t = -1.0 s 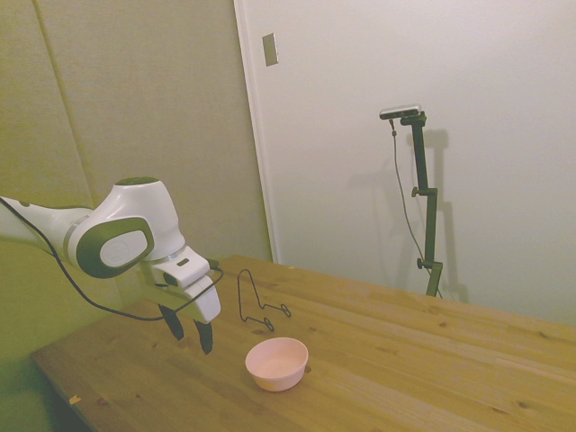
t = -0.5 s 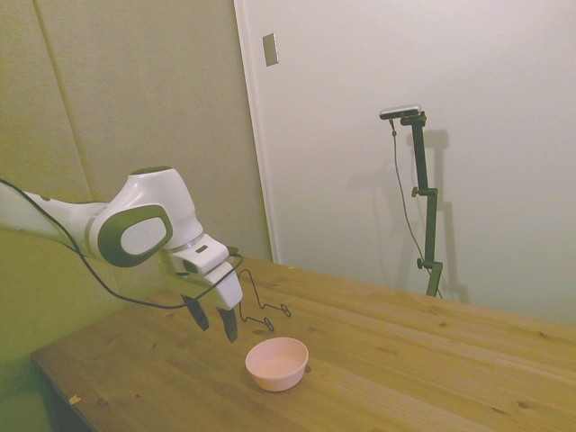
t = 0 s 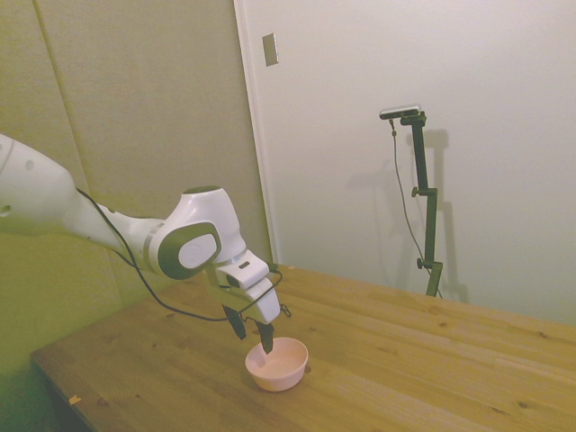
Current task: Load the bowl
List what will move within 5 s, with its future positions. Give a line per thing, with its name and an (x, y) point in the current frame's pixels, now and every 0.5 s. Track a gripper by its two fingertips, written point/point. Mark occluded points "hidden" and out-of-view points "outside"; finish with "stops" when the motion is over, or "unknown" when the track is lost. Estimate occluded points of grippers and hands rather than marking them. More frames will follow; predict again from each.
pink bowl: (277, 365) (277, 365) (277, 365) (283, 363) (285, 351) (280, 300) (275, 278) (268, 282) (263, 285) (263, 289) (263, 292)
gripper: (267, 346)/(245, 333) (276, 360)/(254, 347) (275, 359)/(260, 349) (272, 358)/(267, 355) (269, 338)/(269, 338) (263, 275)/(263, 275) (259, 262)/(259, 262) (251, 266)/(251, 266) (247, 268)/(247, 268) (246, 273)/(246, 273) (249, 275)/(249, 275)

